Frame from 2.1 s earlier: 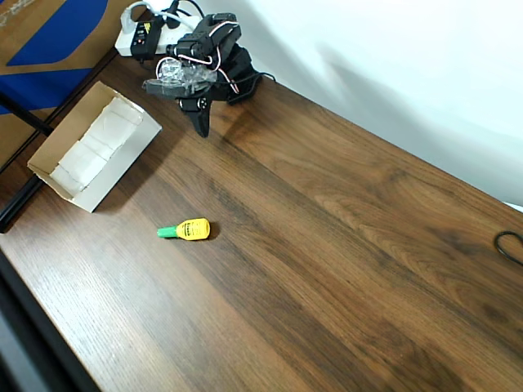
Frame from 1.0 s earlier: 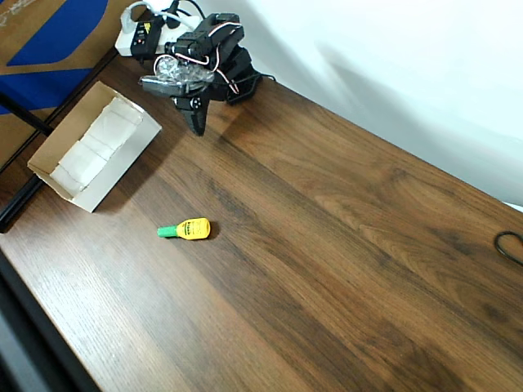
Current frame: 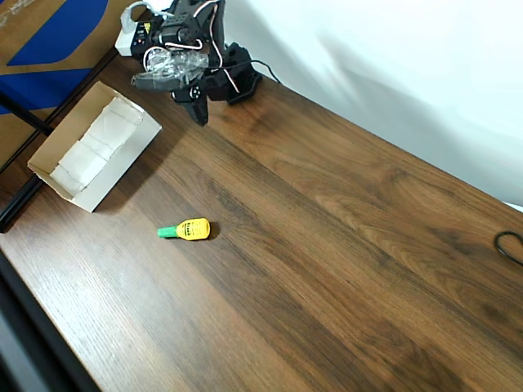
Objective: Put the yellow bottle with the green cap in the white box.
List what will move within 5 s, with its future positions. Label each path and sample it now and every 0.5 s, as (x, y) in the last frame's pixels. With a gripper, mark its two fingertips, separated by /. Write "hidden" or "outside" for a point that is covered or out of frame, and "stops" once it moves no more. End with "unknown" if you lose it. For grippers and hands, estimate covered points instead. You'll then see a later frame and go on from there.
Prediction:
gripper: (180, 143)/(182, 143) (172, 152)/(178, 152) (162, 174)/(169, 175) (162, 197)/(173, 198) (147, 214)/(159, 217) (168, 232)/(184, 233) (177, 232)/(190, 235) (179, 227)/(196, 226) (159, 221)/(180, 223) (158, 224)/(182, 227) (166, 238)/(190, 241)

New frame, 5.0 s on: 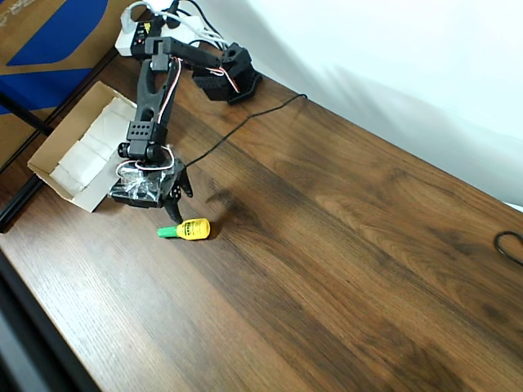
yellow bottle with green cap: (187, 229) (187, 229) (187, 229) (187, 229) (187, 225) (188, 215) (180, 205) (158, 188) (131, 160) (105, 133) (103, 125)
gripper: (166, 238)/(190, 241) (159, 244)/(188, 251) (161, 252)/(189, 259) (167, 255)/(196, 260) (173, 250)/(201, 253) (174, 248)/(189, 248) (173, 248)/(180, 248) (128, 219)/(135, 221) (84, 175)/(90, 178) (59, 145)/(62, 149) (55, 131)/(57, 135)

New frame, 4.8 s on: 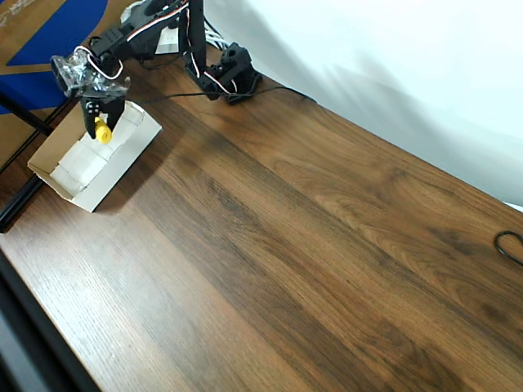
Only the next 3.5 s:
yellow bottle with green cap: (100, 127) (108, 121) (105, 145) (110, 142) stops
gripper: (51, 134)/(53, 138) (61, 122)/(62, 127) (60, 115)/(61, 120) (81, 130)/(81, 130) (115, 125)/(115, 125) (125, 127)/(125, 127) (159, 144)/(160, 144) (166, 144)/(166, 144)

